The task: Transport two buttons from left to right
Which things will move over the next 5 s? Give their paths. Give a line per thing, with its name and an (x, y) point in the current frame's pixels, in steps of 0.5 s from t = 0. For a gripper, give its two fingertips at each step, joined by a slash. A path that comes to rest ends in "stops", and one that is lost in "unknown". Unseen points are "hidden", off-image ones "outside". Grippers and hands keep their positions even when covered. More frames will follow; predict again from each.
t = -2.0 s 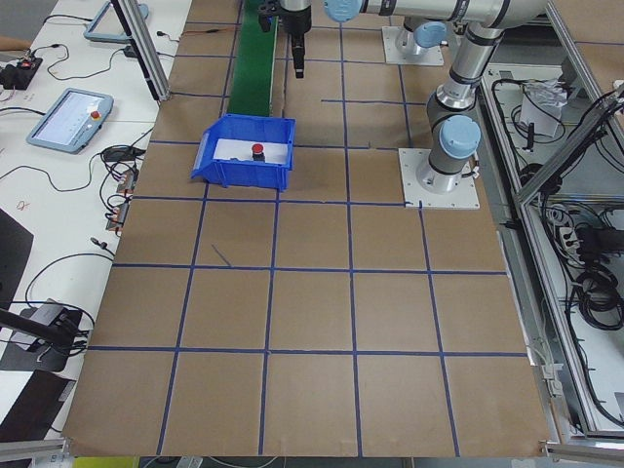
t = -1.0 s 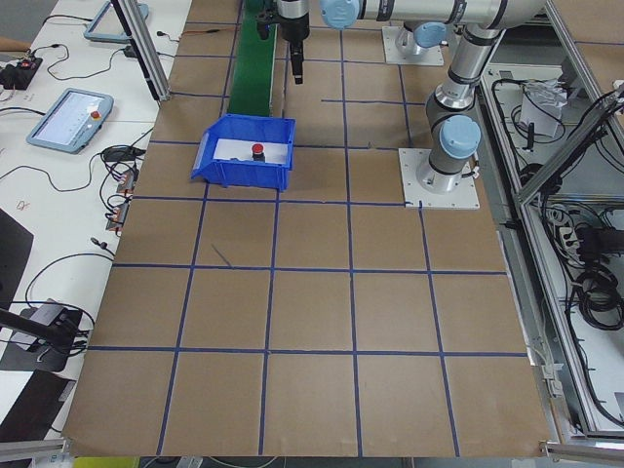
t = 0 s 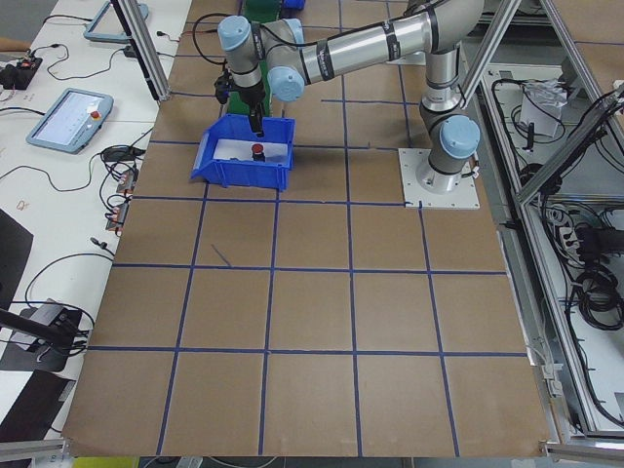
red push button: (257, 153) (257, 153) (257, 153) (257, 153) (257, 137) (256, 118) (253, 108) (250, 99) (247, 90) (249, 94) (251, 99)
robot's left gripper: (262, 135)/(263, 115) (255, 151)/(257, 131) (258, 160)/(260, 140) (262, 157)/(263, 147) (253, 148)/(253, 140) (259, 123)/(259, 115) (266, 89)/(266, 83) (258, 87)/(258, 81) (250, 91)/(250, 85) (251, 98)/(251, 92) (256, 103)/(256, 96)

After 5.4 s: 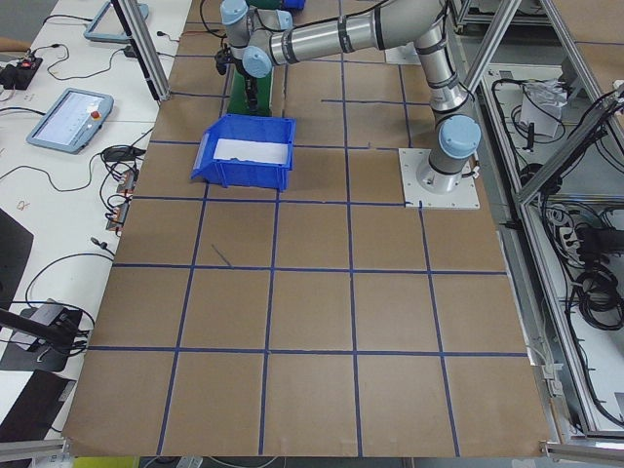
red push button: (253, 102) (253, 98) (253, 95) (253, 92) (253, 90) hidden hidden hidden hidden hidden (253, 74)
robot's left gripper: (255, 103)/(255, 95) (253, 101)/(254, 83) (260, 95)/(259, 76) (270, 99)/(269, 79) (266, 110)/(266, 90) (252, 130)/(254, 110) (245, 145)/(247, 125) (240, 147)/(241, 127) (238, 150)/(236, 131) (238, 155)/(234, 137) (241, 162)/(237, 145)

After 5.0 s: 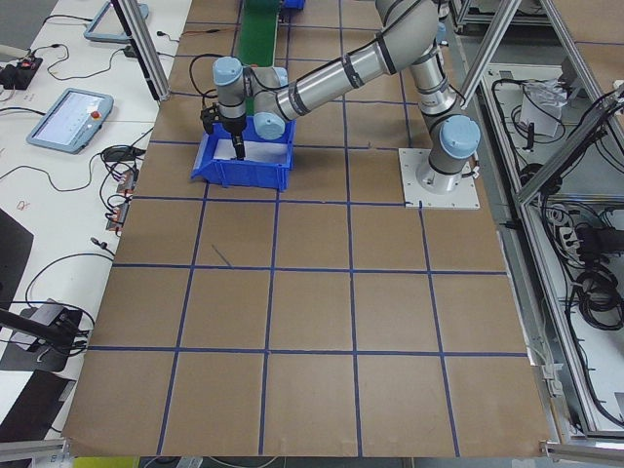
red push button: (253, 74) (254, 72) (254, 70) (254, 68) (254, 66) (255, 63) (255, 61) (255, 59) hidden hidden hidden
yellow push button: (232, 163) (232, 163) (232, 163) (232, 163) (232, 163) (233, 162) (234, 161) (235, 159) (239, 145) (247, 121) (254, 98)
robot's left gripper: (241, 162)/(237, 145) (242, 166)/(237, 150) (238, 169)/(233, 153) (237, 165)/(233, 154) (236, 163)/(233, 153) (236, 166)/(230, 151) (239, 169)/(233, 154) (238, 166)/(235, 158) (247, 153)/(244, 145) (262, 115)/(260, 106) (271, 89)/(272, 80)

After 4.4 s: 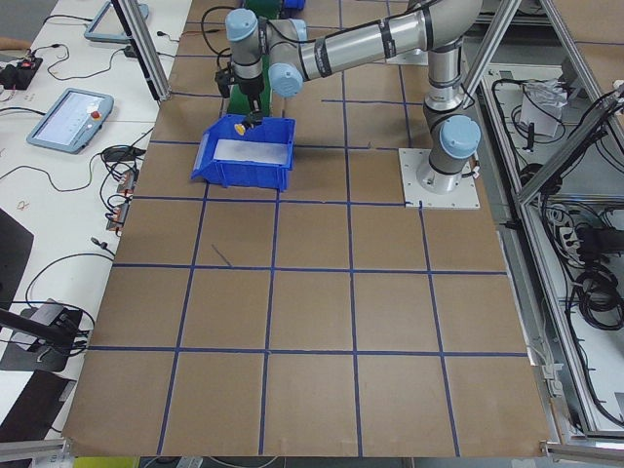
yellow push button: (246, 125) (253, 102) (256, 88) (248, 94) (243, 99) (245, 101) (248, 102) (248, 101) (249, 99) stops
robot's left gripper: (259, 123)/(257, 114) (270, 91)/(270, 82) (266, 91)/(269, 83) (256, 102)/(260, 94) (251, 105)/(256, 98) (255, 108)/(260, 101) (255, 107)/(261, 99) (253, 101)/(265, 85) (277, 87)/(287, 70) (304, 77)/(311, 59) (305, 73)/(311, 54)
robot's right gripper: outside outside (300, 0)/outside (274, 10)/outside (263, 31)/(265, 19) (254, 43)/(257, 31) (253, 45)/(256, 33) (259, 43)/(261, 36) (261, 24)/(262, 19) outside outside

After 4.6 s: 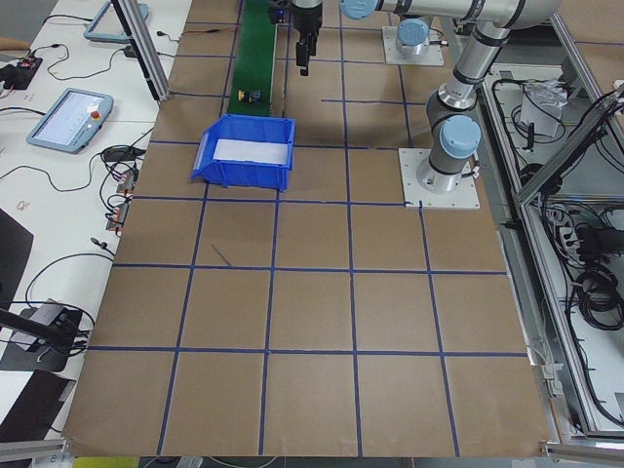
yellow push button: (250, 96) (250, 94) (250, 92) (251, 90) (251, 88) (251, 85) (251, 83) (251, 82) (252, 80) stops

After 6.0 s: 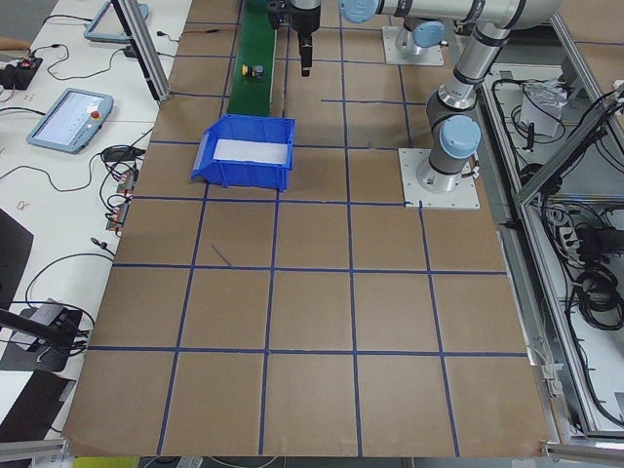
yellow push button: (253, 71) (253, 69) (253, 67) (253, 65) (254, 63) (254, 61) (254, 58) (254, 56) (254, 54) stops
robot's right gripper: outside outside outside (279, 4)/outside (280, 1)/outside outside (285, 2)/outside (284, 6)/outside (271, 19)/(272, 6) (264, 31)/(265, 18) (259, 48)/(259, 35)

